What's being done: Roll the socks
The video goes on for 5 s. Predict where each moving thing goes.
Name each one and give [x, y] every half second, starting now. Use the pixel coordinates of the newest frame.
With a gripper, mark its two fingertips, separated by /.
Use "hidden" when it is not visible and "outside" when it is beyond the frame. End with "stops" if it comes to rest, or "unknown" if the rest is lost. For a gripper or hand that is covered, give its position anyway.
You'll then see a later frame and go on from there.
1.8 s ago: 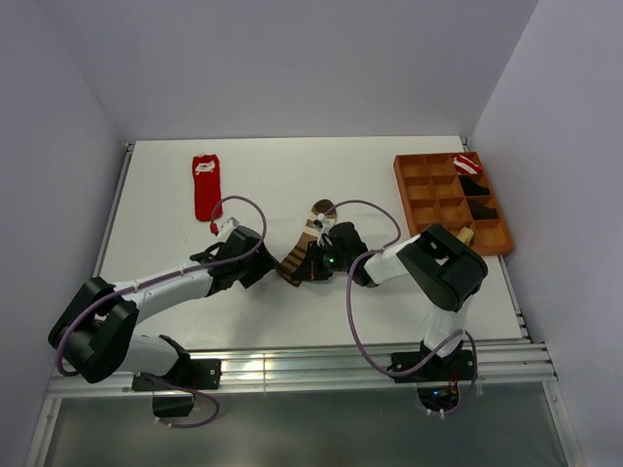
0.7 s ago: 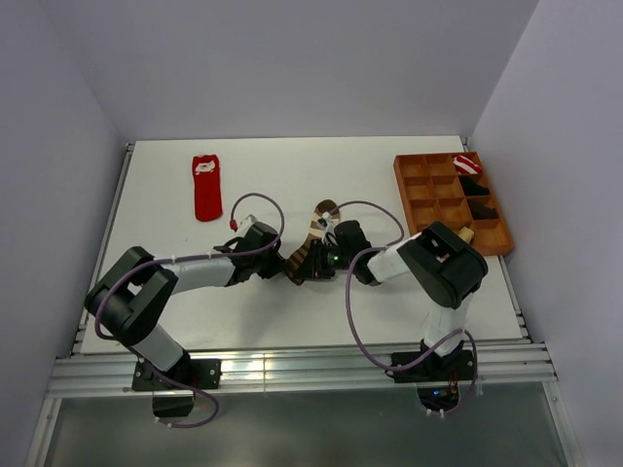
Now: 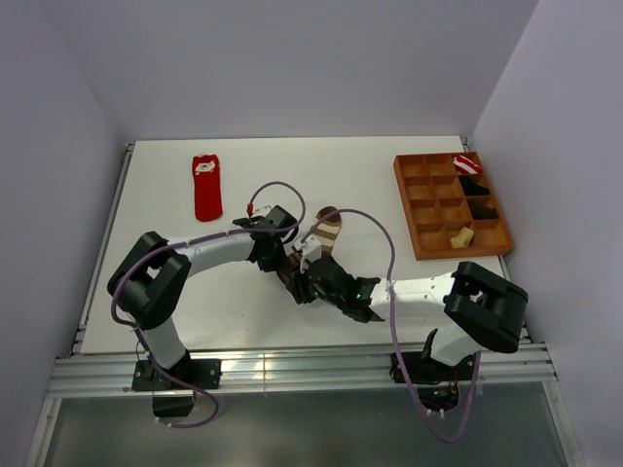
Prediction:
robot's left gripper: [277, 269]/[280, 267] [277, 269]/[280, 268] [277, 269]/[280, 269] [277, 269]/[280, 269] [260, 272]/[279, 266] [243, 263]/[263, 249] [255, 277]/[273, 264] [262, 276]/[279, 264] [272, 270]/[285, 260] [281, 267]/[281, 267] [277, 267]/[277, 267]
robot's right gripper: [287, 284]/[297, 278] [276, 292]/[287, 282] [276, 288]/[286, 279] [283, 281]/[283, 281] [282, 279]/[282, 279] [283, 280]/[283, 280] [286, 279]/[286, 279] [291, 278]/[291, 278] [293, 277]/[293, 277] [294, 276]/[294, 276] [297, 275]/[302, 275]

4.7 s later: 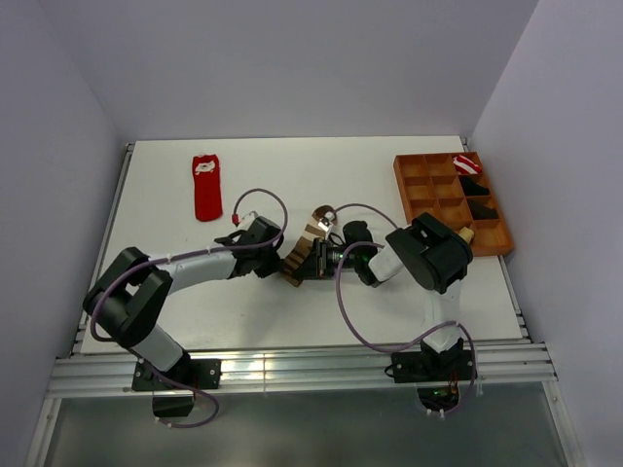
robot's left gripper: [280, 267]/[280, 267] [277, 266]/[277, 266] [278, 266]/[278, 266] [278, 266]/[278, 266] [263, 268]/[279, 265] [239, 259]/[261, 246] [247, 271]/[264, 259] [258, 277]/[272, 266] [265, 270]/[275, 262] [271, 264]/[274, 261] [267, 265]/[271, 263]
robot's right gripper: [294, 274]/[296, 275] [294, 275]/[301, 272] [277, 287]/[287, 278] [281, 282]/[289, 275] [284, 278]/[284, 278] [281, 276]/[281, 276] [280, 278]/[280, 278] [282, 278]/[282, 278] [284, 278]/[284, 278] [285, 276]/[286, 276] [290, 272]/[299, 269]

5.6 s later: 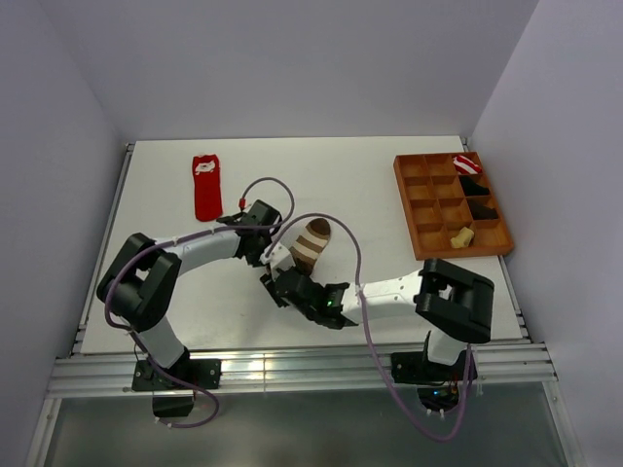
robot's left gripper: [268, 264]/[272, 263] [268, 265]/[272, 264] [268, 264]/[272, 263] [244, 259]/[266, 249] [240, 272]/[260, 258] [258, 279]/[274, 268] [267, 272]/[280, 263] [278, 266]/[279, 266] stops
robot's right gripper: [271, 284]/[283, 274] [271, 287]/[281, 277] [277, 279]/[277, 279] [282, 280]/[282, 280] [285, 281]/[285, 281] [288, 280]/[288, 280] [290, 279]/[290, 279] [291, 278]/[292, 278] [286, 278]/[299, 272] [275, 285]/[290, 274] [276, 289]/[287, 280]

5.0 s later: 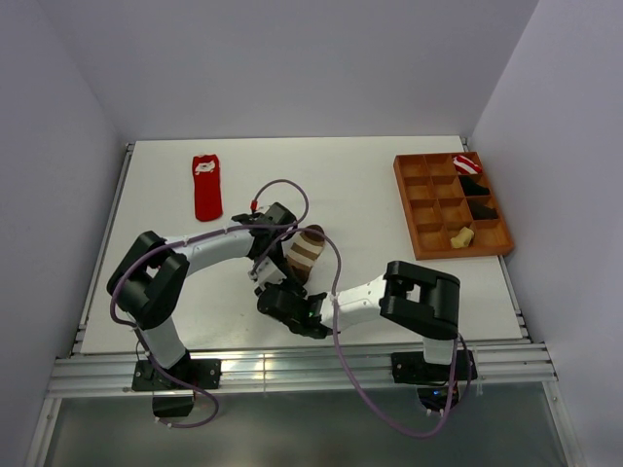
brown striped sock: [301, 259] [299, 260] [292, 263] [288, 264] [286, 264] [287, 264] [289, 265] [296, 263] stops
robot's left gripper: [275, 269]/[275, 269] [269, 270]/[278, 268] [244, 263]/[268, 252] [243, 285]/[263, 273] [251, 283]/[266, 271] [260, 276]/[268, 270] [268, 270]/[268, 270] [272, 264]/[272, 264] [274, 263]/[274, 263] [274, 263]/[274, 263] [266, 258]/[276, 257]

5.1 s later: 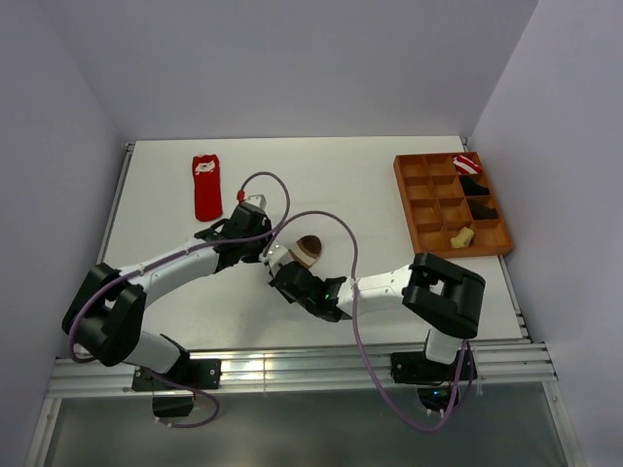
robot's left gripper: [264, 255]/[275, 254] [242, 256]/[258, 250] [251, 273]/[265, 265] [257, 269]/[269, 261] [260, 267]/[273, 258] [263, 265]/[272, 258] [267, 261]/[272, 256] [264, 256]/[269, 253] [264, 257]/[269, 255] [264, 256]/[270, 255] [269, 257]/[275, 256]
robot's right gripper: [283, 278]/[283, 278] [281, 276]/[281, 276] [283, 276]/[283, 276] [287, 274]/[287, 274] [287, 273]/[287, 273] [286, 272]/[286, 272] [288, 268]/[291, 268] [279, 267]/[292, 257] [265, 282]/[281, 265] [274, 275]/[280, 269] [280, 274]/[280, 274]

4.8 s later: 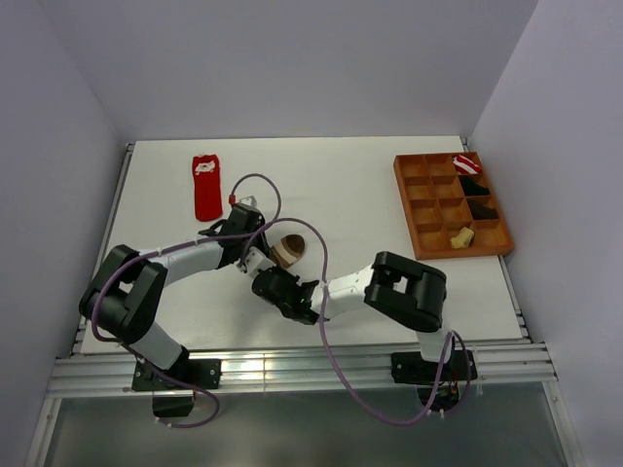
brown striped sock: [286, 256] [283, 261] [279, 264] stops
robot's left gripper: [264, 255]/[271, 254] [265, 264]/[279, 261] [254, 266]/[271, 259] [243, 272]/[259, 260] [246, 268]/[258, 258] [256, 265]/[263, 258] [259, 265]/[269, 259] stops
robot's right gripper: [277, 272]/[277, 272] [280, 280]/[280, 280] [276, 278]/[277, 278] [273, 278]/[273, 277] [271, 279]/[271, 279] [273, 280]/[273, 280] [278, 278]/[278, 278] [279, 277]/[279, 277] [288, 272]/[293, 270] [287, 267]/[298, 259] [271, 288]/[287, 272]

